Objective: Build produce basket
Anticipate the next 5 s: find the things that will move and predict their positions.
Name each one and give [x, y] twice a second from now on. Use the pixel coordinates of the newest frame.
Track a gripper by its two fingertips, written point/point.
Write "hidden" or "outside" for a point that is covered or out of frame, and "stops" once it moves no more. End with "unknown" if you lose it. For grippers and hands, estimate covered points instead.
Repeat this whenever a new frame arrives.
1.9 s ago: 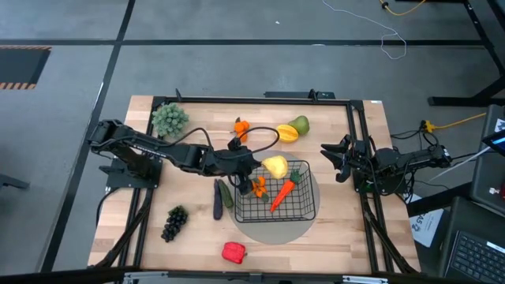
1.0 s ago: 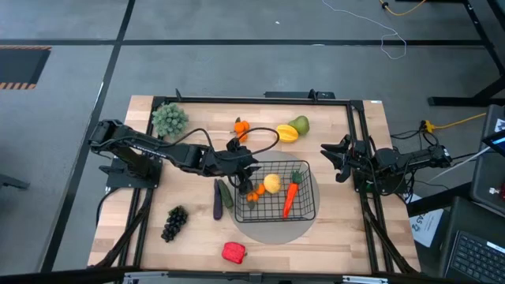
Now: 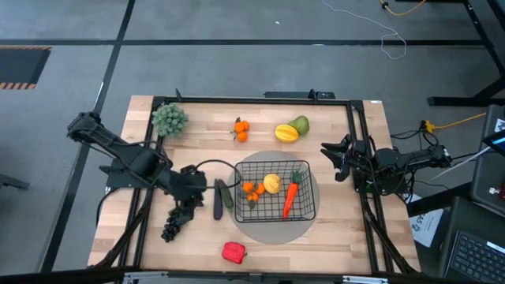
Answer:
dark grape bunch: [174, 222] [174, 222] [174, 222] [174, 222] [173, 223] [172, 223] hidden hidden hidden hidden [261, 189]
robot's left gripper: [204, 201]/[204, 205] [176, 212]/[179, 216] [176, 219]/[179, 223] [173, 219]/[176, 222] [176, 223]/[179, 226] [173, 220]/[176, 224] [172, 219]/[173, 219] [183, 205]/[183, 205] [204, 189]/[204, 189] [236, 175]/[236, 175] [261, 177]/[262, 180]

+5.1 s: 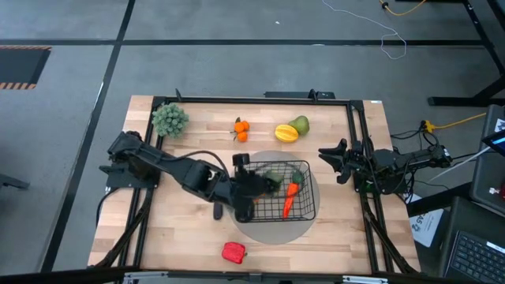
dark grape bunch: [261, 189] [263, 205] stops
red bell pepper: [234, 252] [234, 252] [234, 252] [234, 252] [234, 252] [234, 252] hidden [230, 237] [228, 220] [225, 216] hidden
robot's left gripper: [264, 179]/[264, 183] [263, 179]/[264, 185] [262, 179]/[263, 185] [262, 180]/[262, 186] [246, 229]/[244, 234] [241, 257]/[239, 262] [249, 268]/[248, 273] [238, 265]/[237, 270] [226, 244]/[226, 248] [204, 247]/[205, 251] [218, 244]/[218, 249]
robot's right gripper: [319, 155]/[319, 150] [318, 156]/[319, 151] [318, 160]/[318, 155] [318, 171]/[317, 165] stops

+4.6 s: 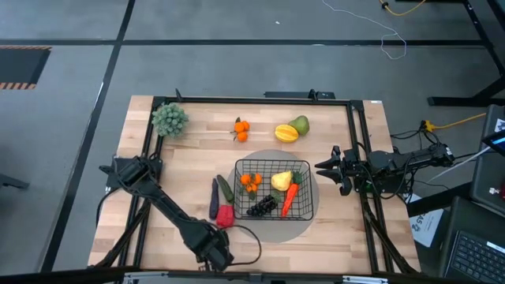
red bell pepper: [225, 216] hidden hidden [225, 216] [225, 216] [226, 216] [226, 215] [226, 209] stops
robot's left gripper: [206, 251]/[206, 255] [214, 231]/[215, 236] [225, 195]/[226, 199] [235, 197]/[236, 201] [225, 210]/[226, 214] [222, 222]/[223, 227] [227, 232]/[228, 237] [229, 223]/[230, 227] [215, 216]/[217, 220] [208, 202]/[208, 202] [217, 224]/[217, 224]
robot's right gripper: [317, 172]/[315, 166] [317, 172]/[315, 166] [317, 172]/[315, 166] [317, 172]/[315, 167] [317, 176]/[315, 170] [319, 184]/[317, 179] stops

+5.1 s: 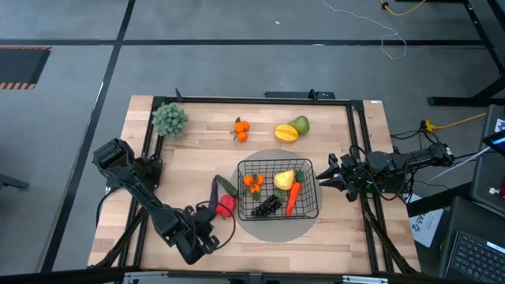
purple eggplant: [213, 200] [209, 188] [206, 179] stops
robot's left gripper: [215, 227]/[215, 227] [208, 203]/[208, 203] [210, 198]/[210, 198] [212, 190]/[212, 190] [208, 181]/[212, 186] [191, 174]/[197, 179] [198, 168]/[204, 173] [197, 161]/[202, 166] [191, 181]/[195, 187] [198, 163]/[204, 166] [206, 166]/[211, 170]

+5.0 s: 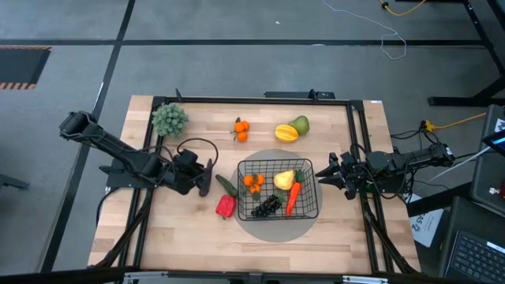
purple eggplant: [206, 179] [207, 179] [207, 182] [209, 187] [196, 182] [192, 181] [225, 171] [258, 161] [274, 164] [279, 166] [282, 171]
robot's left gripper: [206, 166]/[211, 170] [206, 168]/[211, 172] [207, 175]/[213, 178] [203, 181]/[208, 184] [192, 177]/[197, 181] [197, 177]/[199, 178] [228, 148]/[230, 151] [262, 153]/[264, 157] [276, 161]/[277, 166] [282, 164]/[284, 168] [284, 167]/[285, 172]
robot's right gripper: [319, 181]/[316, 176] [319, 181]/[316, 176] [319, 181]/[316, 176] [319, 181]/[316, 176] [318, 181]/[316, 175] [318, 180]/[316, 175] [318, 180]/[316, 175] [318, 177]/[316, 172] [318, 166]/[317, 161] [330, 152]/[329, 146] [329, 153]/[328, 146]

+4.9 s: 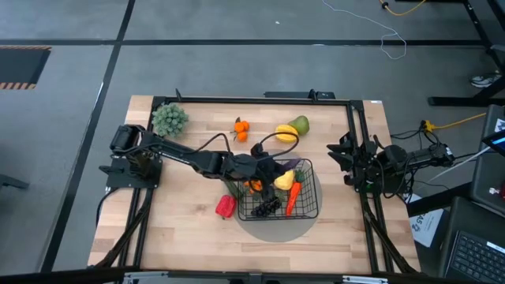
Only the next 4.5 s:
red bell pepper: [226, 206] [226, 206] [226, 206] [226, 206] [226, 206] [226, 206] [226, 206] [227, 205] [220, 162] [218, 147]
purple eggplant: [282, 169] [282, 179] [282, 189] stops
green cucumber: [232, 188] [232, 188] [232, 188] [232, 188] [232, 188] [232, 188] [232, 188] [232, 188] [233, 172] [234, 166]
robot's left gripper: [284, 167]/[285, 172] [283, 168]/[285, 177] [272, 169]/[274, 178] [233, 186]/[235, 195] [216, 209]/[217, 218] [218, 204]/[220, 213] [228, 207]/[228, 217] [227, 222]/[226, 230] [222, 182]/[225, 189] [222, 169]/[225, 176]

